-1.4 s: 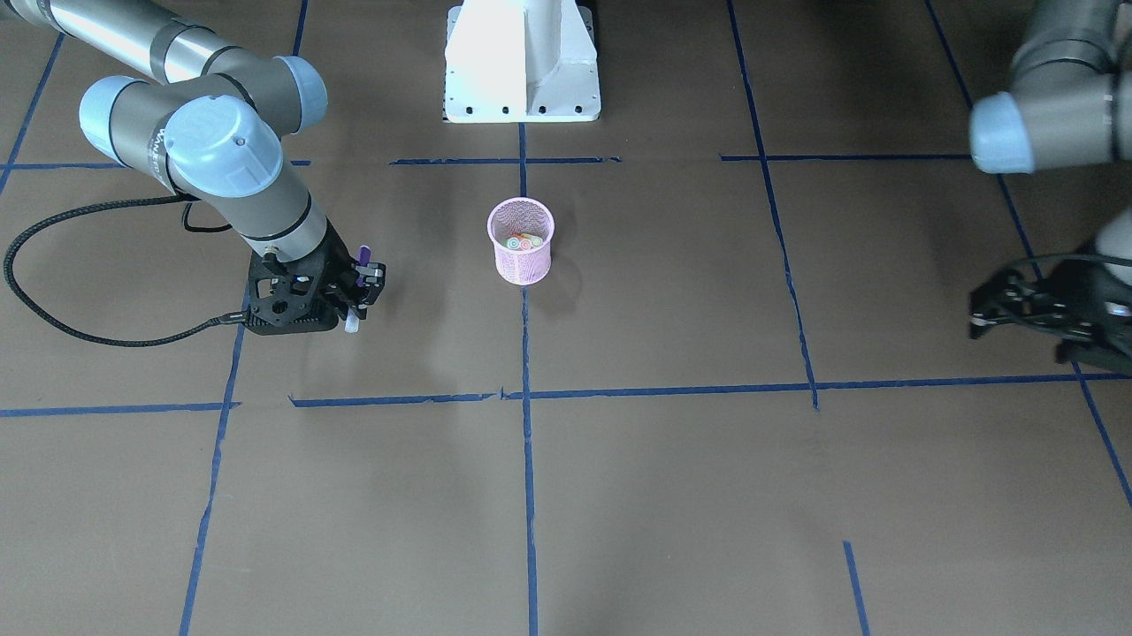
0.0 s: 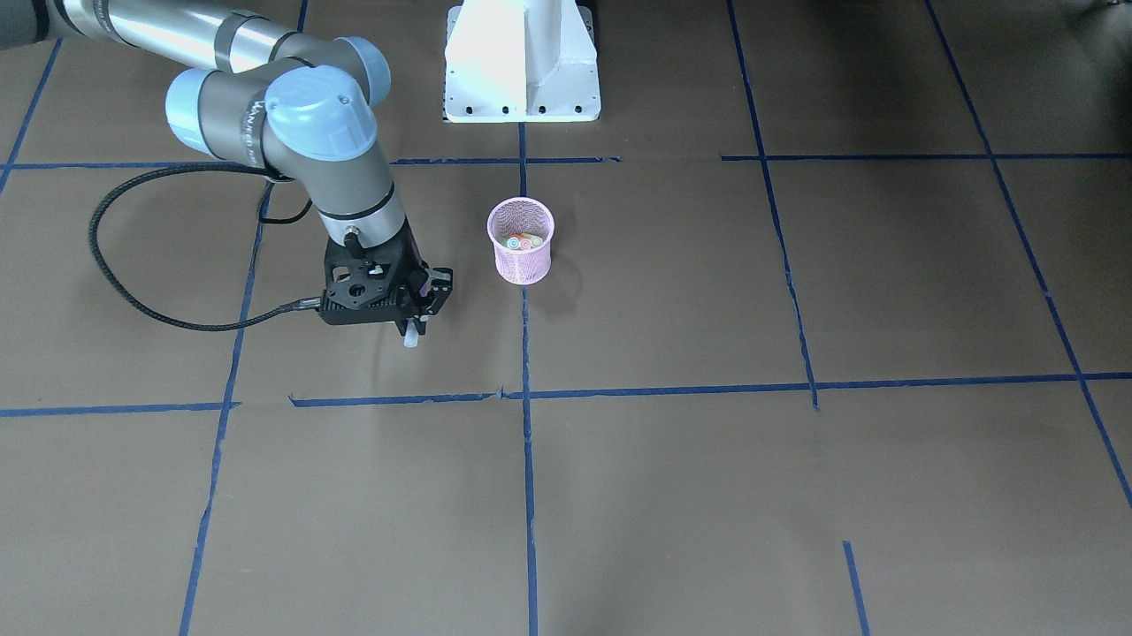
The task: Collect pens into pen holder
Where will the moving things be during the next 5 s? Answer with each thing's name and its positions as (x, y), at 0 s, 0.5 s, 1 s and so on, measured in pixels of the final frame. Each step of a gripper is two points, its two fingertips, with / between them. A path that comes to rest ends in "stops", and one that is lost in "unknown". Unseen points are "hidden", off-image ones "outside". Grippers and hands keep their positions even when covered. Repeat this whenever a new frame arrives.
purple pen: (417, 306) (445, 286) (472, 266) (496, 245) (510, 219) (521, 203) (523, 217) (525, 230) (527, 241) stops
robot's right gripper: (421, 332)/(408, 332) (465, 339)/(451, 341) (460, 339)/(444, 341) (524, 246)/(508, 249) (537, 214)/(524, 217) (530, 222)/(517, 224) (532, 224)/(520, 227) (544, 225)/(496, 235) (499, 261)/(426, 277) (325, 319)/(248, 335) (95, 338)/(14, 356)

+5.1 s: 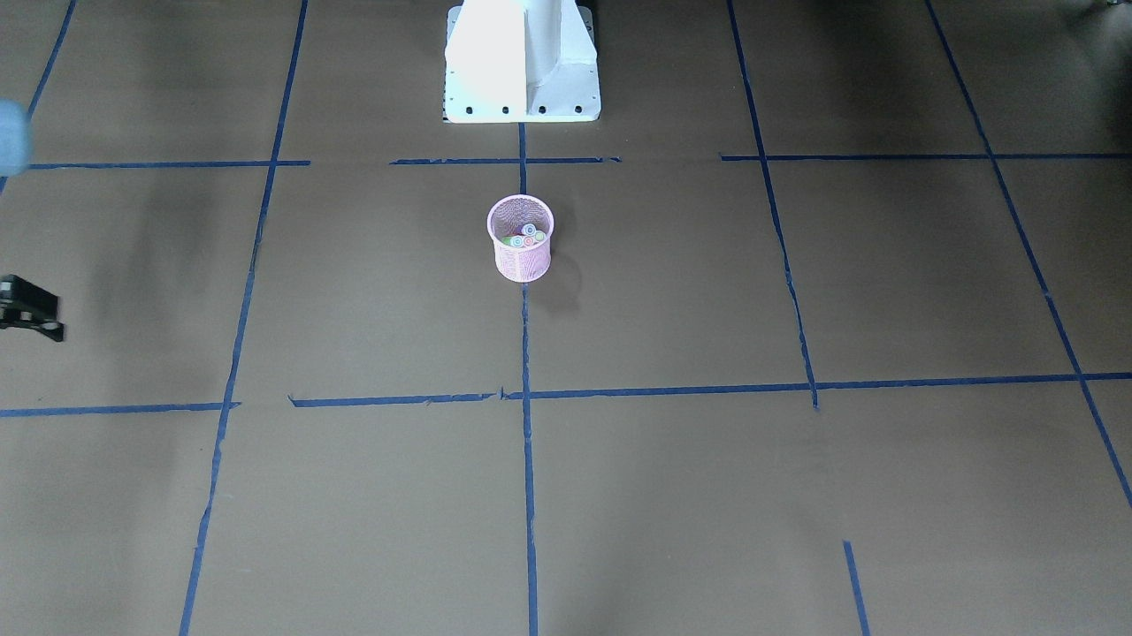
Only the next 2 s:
robot's right gripper: (61, 338)/outside outside outside outside outside

